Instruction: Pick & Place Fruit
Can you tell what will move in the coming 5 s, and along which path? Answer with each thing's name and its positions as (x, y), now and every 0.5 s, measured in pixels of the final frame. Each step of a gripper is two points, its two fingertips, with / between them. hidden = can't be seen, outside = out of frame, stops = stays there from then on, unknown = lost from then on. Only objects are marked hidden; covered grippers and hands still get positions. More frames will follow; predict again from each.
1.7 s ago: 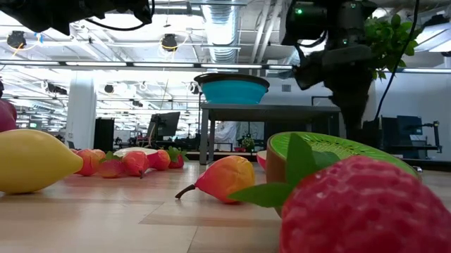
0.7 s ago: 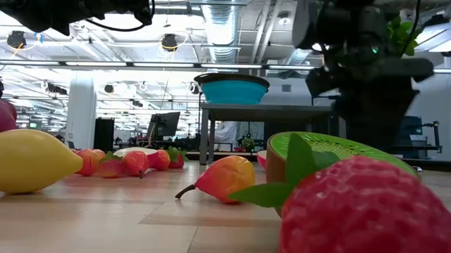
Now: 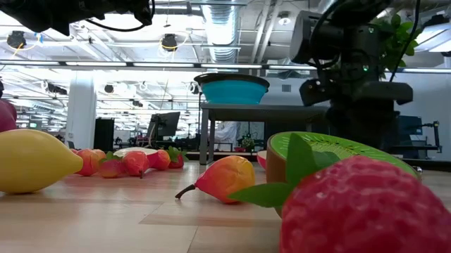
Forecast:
small orange-brown fruit: hidden hidden hidden hidden hidden hidden hidden (280, 72) (241, 44) hidden hidden
robot's right gripper: (361, 164)/(347, 163) (369, 176)/(354, 174) (366, 176)/(352, 174) (365, 176)/(352, 174) (365, 176)/(352, 174) (363, 176)/(352, 174) (344, 157)/(333, 158) (272, 66)/(266, 76) (227, 43)/(232, 46) (227, 75)/(234, 73) (229, 68)/(238, 63)

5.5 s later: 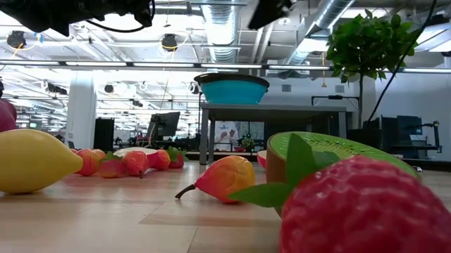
black-handled knife: (363, 167) (363, 167) (363, 167) (363, 167) (363, 167) (363, 167) (362, 167) (361, 167) (359, 164) (356, 141) (350, 99)
robot's right gripper: (250, 28)/(255, 29) (301, 51)/(302, 52) (336, 84)/(337, 85) (399, 130)/(400, 130) (403, 144)/(405, 144) (406, 171)/(405, 167) (401, 180)/(399, 177) (401, 180)/(399, 178) (402, 180)/(400, 179) (393, 149)/(392, 150) (401, 110)/(400, 113)

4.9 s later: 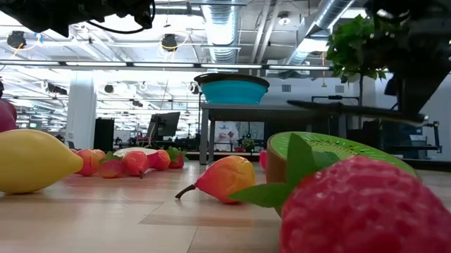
black-handled knife: (357, 112) (334, 68) (325, 68) (309, 82) (304, 88) (305, 99) (307, 104) stops
robot's right gripper: (405, 121)/(403, 124) (364, 60)/(365, 65) (348, 64)/(350, 65) (334, 83)/(337, 84) (323, 84)/(326, 86) (320, 105)/(323, 106) (317, 105)/(324, 108) (321, 84)/(325, 87) (325, 75)/(326, 76) (329, 69)/(329, 69) (328, 64)/(328, 64)

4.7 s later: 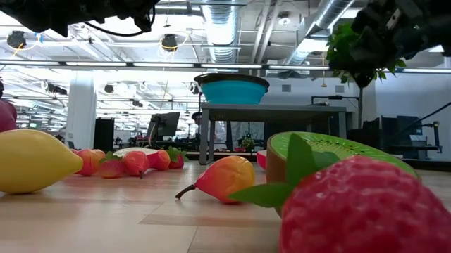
robot's left gripper: outside outside outside (201, 22)/(201, 22) (238, 17)/(238, 17) (266, 44)/(266, 44) (272, 54)/(272, 54) (271, 58)/(273, 55) (273, 68)/(278, 48) (274, 116)/(285, 105) (270, 130)/(282, 123)
robot's right gripper: (329, 65)/(329, 66) (327, 75)/(327, 75) (323, 81)/(323, 81) (323, 81)/(323, 81) (324, 80)/(324, 80) (324, 80)/(324, 80) (326, 85)/(326, 85) (327, 87)/(327, 87) stops

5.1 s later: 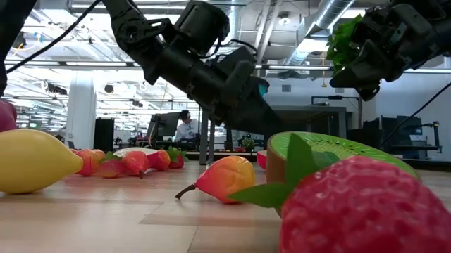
cut red apple piece: (271, 160) (271, 160) (271, 160) (268, 161) (268, 162) (270, 162) (272, 160) (273, 154) (269, 95) (263, 24) hidden
robot's left gripper: (269, 133)/(282, 126) (269, 143)/(283, 138) (267, 156)/(282, 153) (268, 162)/(283, 159) (268, 165)/(282, 161) (271, 163)/(281, 160) (273, 162)/(281, 159) (277, 155)/(283, 152) (283, 98)/(288, 92) (258, 25)/(263, 18) (221, 45)/(226, 43)

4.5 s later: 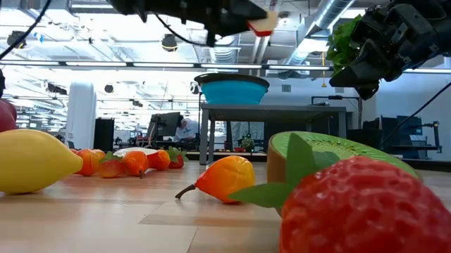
robot's left gripper: (258, 25)/(263, 18) (221, 45)/(226, 43) (219, 71)/(226, 68) (220, 66)/(226, 63) (232, 45)/(232, 44) (246, 18)/(246, 18) (220, 9)/(220, 9) (169, 26)/(169, 26) (164, 24)/(164, 24) stops
robot's right gripper: (330, 85)/(330, 85) (330, 84)/(330, 84) (330, 84)/(330, 84) (330, 84)/(330, 84) (330, 85)/(330, 85) (335, 95)/(335, 95) (335, 94)/(335, 94) (324, 72)/(324, 72) (320, 67)/(320, 67) (320, 68)/(320, 68) (308, 67)/(308, 67)

